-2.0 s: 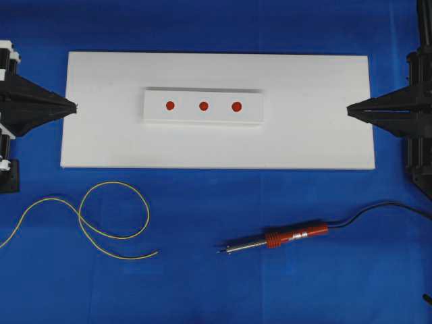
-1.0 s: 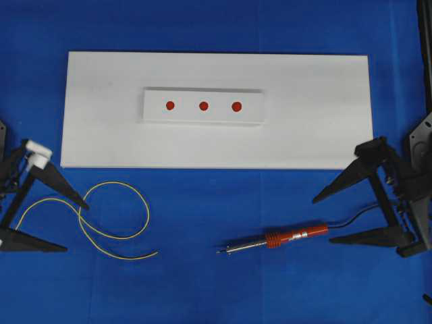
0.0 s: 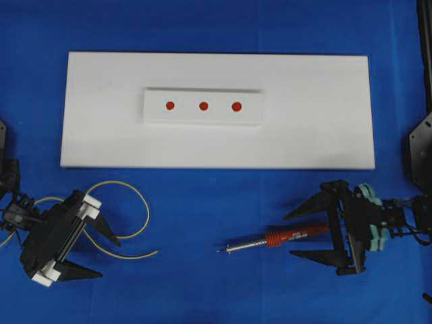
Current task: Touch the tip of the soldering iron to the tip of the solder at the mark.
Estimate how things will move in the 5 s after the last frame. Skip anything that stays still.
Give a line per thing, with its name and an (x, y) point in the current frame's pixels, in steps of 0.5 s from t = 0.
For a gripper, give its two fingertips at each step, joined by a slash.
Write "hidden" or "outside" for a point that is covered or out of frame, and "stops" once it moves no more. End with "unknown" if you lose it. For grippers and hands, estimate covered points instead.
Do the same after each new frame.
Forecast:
red-handled soldering iron: (277, 239) (277, 239) (277, 237) (279, 244) (281, 237) (287, 232) (280, 167) (280, 134) (282, 109) (283, 101) (283, 101)
yellow solder wire: (86, 222) (86, 222) (87, 222) (88, 221) (85, 225) (86, 217) (90, 191) (89, 177) (87, 166) (84, 162) (83, 164)
robot's left gripper: (116, 247)/(93, 282) (119, 244)/(98, 278) (109, 252)/(107, 256) (110, 255)/(108, 258) (105, 263)/(102, 266) (109, 246)/(107, 250) (141, 174)/(140, 178) (151, 124)/(151, 128) (149, 112)/(149, 116) (143, 118)/(144, 121) (142, 126)/(142, 130)
robot's right gripper: (294, 255)/(289, 217) (292, 249)/(289, 219) (291, 236)/(291, 230) (293, 245)/(292, 239) (296, 240)/(295, 234) (302, 236)/(301, 229) (292, 173)/(292, 167) (295, 112)/(296, 107) stops

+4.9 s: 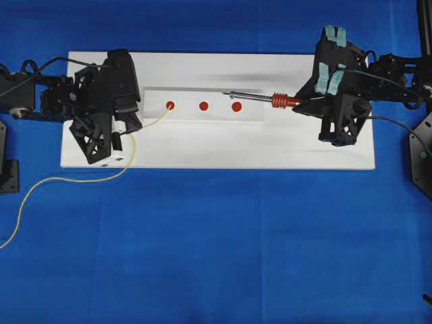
red-handled soldering iron: (283, 101) (281, 101) (263, 101) (246, 101) (228, 102) stops
robot's right gripper: (296, 109)/(297, 104) (292, 109)/(294, 103) (268, 109)/(269, 104) (242, 101)/(243, 96) (239, 107)/(240, 101) stops

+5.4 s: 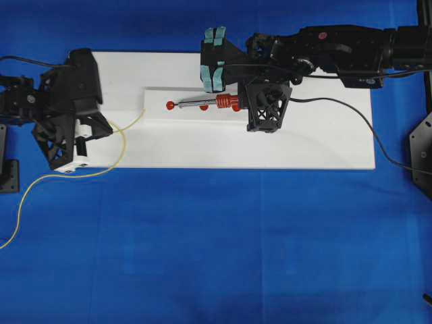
red-handled soldering iron: (227, 101) (246, 101) (267, 99) (276, 97) (278, 98) (277, 101) (272, 104) (264, 105) stops
yellow solder wire: (72, 164) (72, 164) (73, 164) (81, 164) (92, 164) (95, 163) stops
robot's left gripper: (112, 130)/(112, 133) (111, 130)/(111, 134) (111, 130)/(112, 134) (135, 129)/(136, 133) (180, 130)/(181, 133) (179, 127)/(180, 130) stops
robot's right gripper: (239, 106)/(239, 101) (244, 103)/(244, 97) (287, 108)/(288, 102) (289, 103)/(290, 97) (291, 105)/(292, 99) (291, 107)/(292, 101) (283, 110)/(284, 105) (276, 112)/(277, 106) stops

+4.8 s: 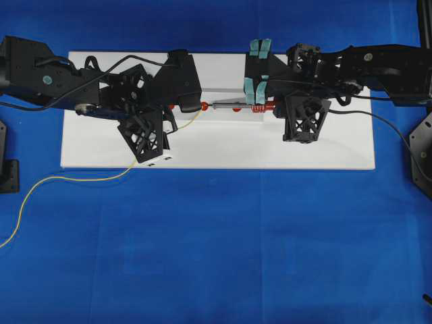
red-handled soldering iron: (261, 106) (261, 106) (261, 106) (261, 106) (261, 106) (261, 106) (265, 104) (293, 103) (308, 104) stops
yellow solder wire: (96, 163) (96, 163) (96, 163) (96, 163) (96, 163) (92, 163) (88, 163) (88, 163) (96, 162) (105, 161) (109, 161)
robot's left gripper: (179, 127)/(180, 130) (179, 126)/(179, 130) (179, 127)/(180, 130) (180, 127)/(181, 130) (180, 127)/(181, 130) (170, 122)/(170, 126) (156, 124)/(157, 127) (156, 124)/(157, 127) (172, 123)/(173, 126) (209, 124)/(210, 127) (217, 123)/(218, 126)
robot's right gripper: (275, 112)/(276, 107) (275, 112)/(276, 107) (275, 113)/(276, 107) (275, 113)/(276, 107) (275, 113)/(276, 107) (275, 113)/(276, 108) (275, 112)/(276, 107) (315, 112)/(316, 106) (322, 111)/(323, 105) (321, 112)/(322, 106) (319, 114)/(320, 108)

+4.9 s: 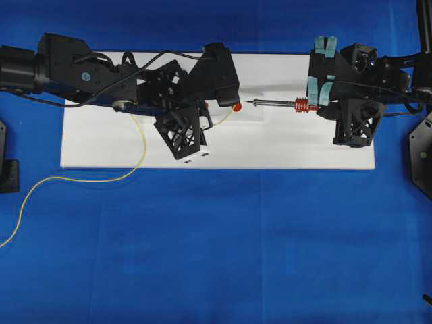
red-handled soldering iron: (306, 105) (305, 106) (300, 107) (295, 108) (295, 108) (294, 109) (294, 109) (294, 109) (294, 108) (298, 105) (316, 100)
yellow solder wire: (109, 161) (110, 161) (110, 161) (110, 161) (110, 162) (110, 162) (110, 162) (110, 162) (102, 163) (97, 163) (97, 163)
robot's left gripper: (216, 123)/(217, 126) (216, 125)/(217, 128) (216, 126)/(217, 130) (216, 127)/(217, 130) (216, 128)/(217, 131) (216, 128)/(217, 132) (215, 129)/(216, 132) (215, 129)/(216, 132) (195, 122)/(196, 126) (177, 123)/(178, 126) (175, 123)/(176, 127)
robot's right gripper: (319, 113)/(320, 107) (318, 114)/(319, 108) (313, 114)/(314, 108) (309, 116)/(311, 111) (311, 117)/(312, 112) (308, 116)/(309, 111) (308, 116)/(309, 111) (308, 116)/(309, 111) (307, 116)/(308, 110) (309, 113)/(310, 108) (331, 110)/(333, 104)

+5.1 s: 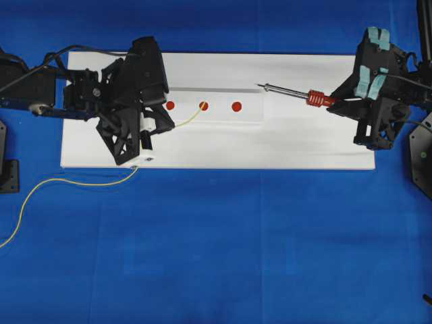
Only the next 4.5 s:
red-handled soldering iron: (319, 99) (302, 167) (286, 233) (278, 241) (274, 241) stops
yellow solder wire: (97, 163) (96, 200) (93, 224) (92, 222) stops
robot's left gripper: (176, 125)/(177, 129) (160, 204)/(160, 208) (140, 259)/(138, 263) (143, 257)/(141, 263) (145, 236)/(130, 279) (139, 143)/(131, 189) (105, 94)/(104, 140) (73, 103)/(72, 147) (69, 107)/(67, 150) (69, 107)/(67, 151)
robot's right gripper: (330, 110)/(331, 104) (315, 184)/(314, 178) (299, 244)/(298, 238) (288, 248)/(287, 241) (296, 260)/(289, 222) (308, 163)/(308, 119) (329, 129)/(334, 88) (340, 150)/(342, 113) stops

